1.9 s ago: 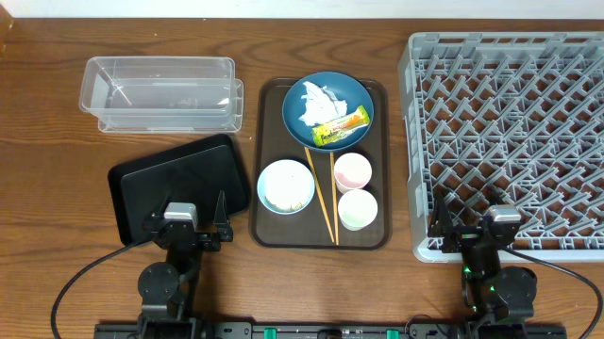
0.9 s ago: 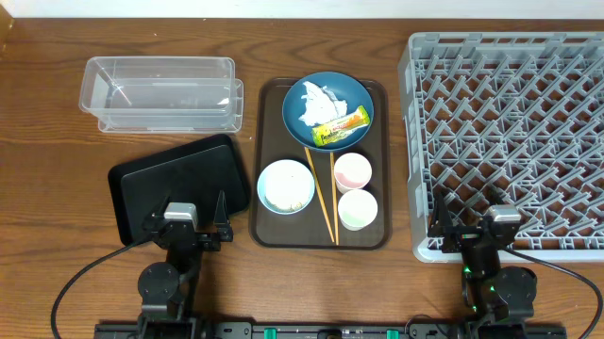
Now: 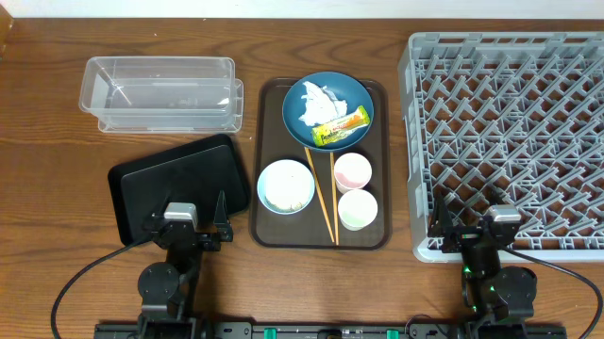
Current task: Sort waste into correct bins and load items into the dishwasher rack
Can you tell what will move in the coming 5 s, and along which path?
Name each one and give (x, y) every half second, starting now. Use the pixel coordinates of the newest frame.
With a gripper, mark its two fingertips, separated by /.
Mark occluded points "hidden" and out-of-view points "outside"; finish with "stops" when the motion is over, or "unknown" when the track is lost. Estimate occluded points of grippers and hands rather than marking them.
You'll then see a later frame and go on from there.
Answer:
robot's left gripper: (174, 193)/(225, 198) (174, 193)/(225, 198) (174, 193)/(225, 198) (175, 195)/(223, 197) (174, 177)/(223, 176) (185, 172)/(233, 167) (187, 186)/(235, 180) (211, 138)/(258, 137) (278, 77)/(323, 92) (287, 59)/(331, 75) (297, 73)/(338, 83)
robot's right gripper: (438, 193)/(488, 191) (438, 193)/(488, 191) (438, 193)/(488, 191) (440, 191)/(490, 189) (447, 175)/(500, 175) (440, 163)/(493, 161) (439, 165)/(492, 162) (438, 170)/(491, 167) (438, 173)/(491, 169) (438, 177)/(491, 173) (438, 180)/(491, 177)

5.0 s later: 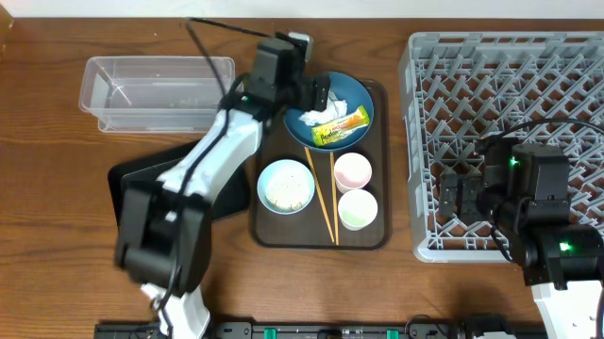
crumpled white napkin: (321, 105) (321, 105) (321, 105) (297, 87) (274, 70) (247, 61) (208, 86) (202, 96) stops
robot's left gripper: (297, 73)/(338, 83) (309, 74)/(347, 84) (319, 100)/(354, 110) (334, 111)/(335, 111) (310, 99)/(311, 99) (231, 41)/(232, 41) (175, 42)/(192, 38) (223, 44)/(250, 43) (312, 93)/(340, 113) (319, 115)/(344, 134) (336, 132)/(340, 135)

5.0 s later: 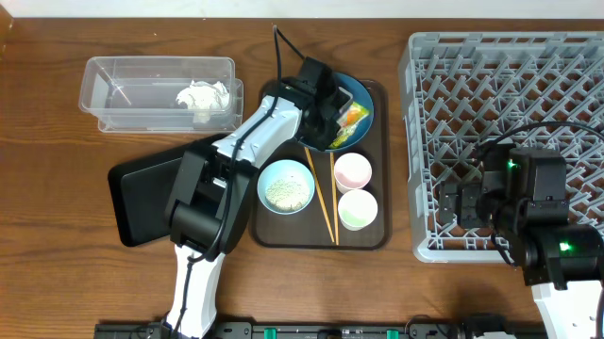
yellow snack wrapper: (345, 123) (333, 109) (263, 46) (205, 43) (201, 74) (199, 92) (199, 92) (199, 92) (197, 92) stops
robot's left gripper: (336, 132)/(340, 135) (322, 118)/(323, 118) (238, 62)/(239, 62) (192, 60)/(197, 62) (187, 61)/(199, 64) (186, 65)/(201, 69) (189, 74)/(203, 78) (198, 97)/(212, 100) (179, 89)/(202, 94) (173, 83)/(200, 86) (182, 96)/(221, 94)

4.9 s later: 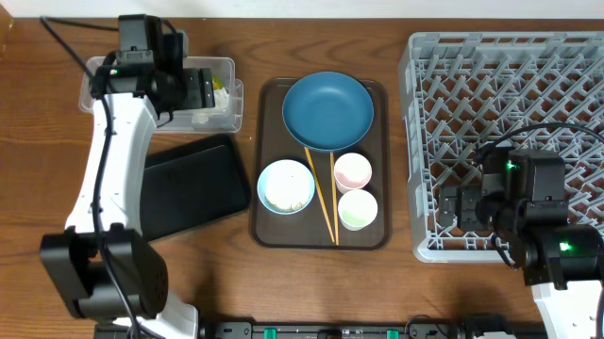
robot's left gripper: (177, 89)/(217, 87) (193, 128)/(232, 124) (223, 160)/(264, 161) (226, 167)/(269, 169) (284, 167)/(322, 176) (308, 185)/(338, 194) (315, 186)/(336, 192) (320, 188)/(330, 191) (320, 191)/(327, 193) stops

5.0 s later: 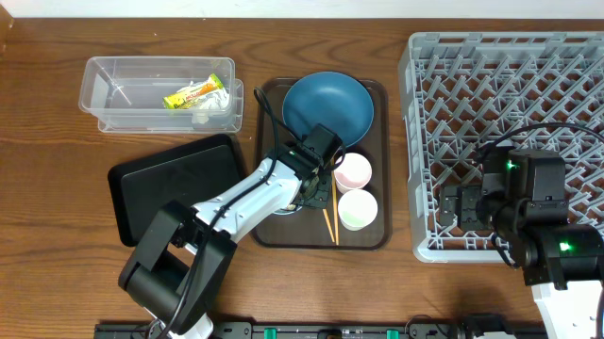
light blue bowl: (282, 186) (279, 187) (266, 177) (230, 167) (211, 162) (209, 160) (208, 159) (203, 163) (200, 163) (201, 158) (230, 160)
white rice: (283, 189) (280, 190) (267, 180) (229, 172) (203, 172) (201, 179) (203, 187) stops
robot's left gripper: (320, 195)/(323, 196) (318, 195)/(319, 195) (315, 181)/(316, 182) (251, 149)/(252, 149) (219, 144)/(220, 144) (208, 140)/(208, 140) (201, 145)/(201, 144) (193, 147)/(193, 146) (192, 147)/(192, 146) (192, 144)/(192, 143) (239, 153)/(239, 152)

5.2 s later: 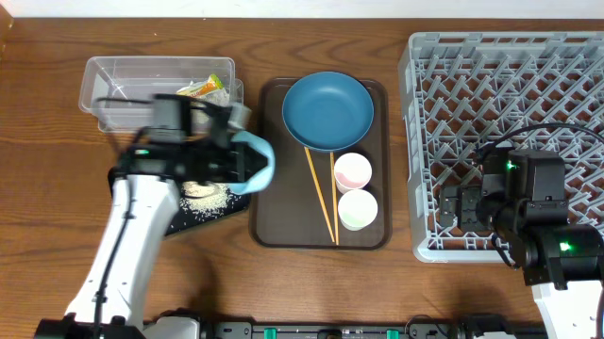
light blue bowl: (248, 163) (282, 181) (287, 186) (291, 187) stops
pink cup: (352, 172) (352, 172) (352, 172) (352, 172) (352, 172) (352, 172) (352, 162) (351, 123) (353, 109) (358, 118) (357, 122)
robot's left gripper: (276, 163)/(277, 163) (318, 192)/(319, 192) (312, 190)/(322, 196) (313, 170)/(333, 181) (332, 152)/(353, 164) (346, 165)/(350, 168) (349, 159)/(350, 159) (328, 114)/(329, 114) (343, 115)/(343, 115) (344, 122)/(345, 121) (345, 127)/(345, 126)
robot's right gripper: (438, 193)/(490, 190) (438, 193)/(490, 190) (438, 193)/(490, 190) (438, 193)/(490, 190) (438, 193)/(490, 190) (438, 193)/(490, 190) (439, 193)/(492, 190) (441, 163)/(494, 163) (370, 171)/(401, 145) (354, 147)/(383, 109) (350, 156)/(369, 112)

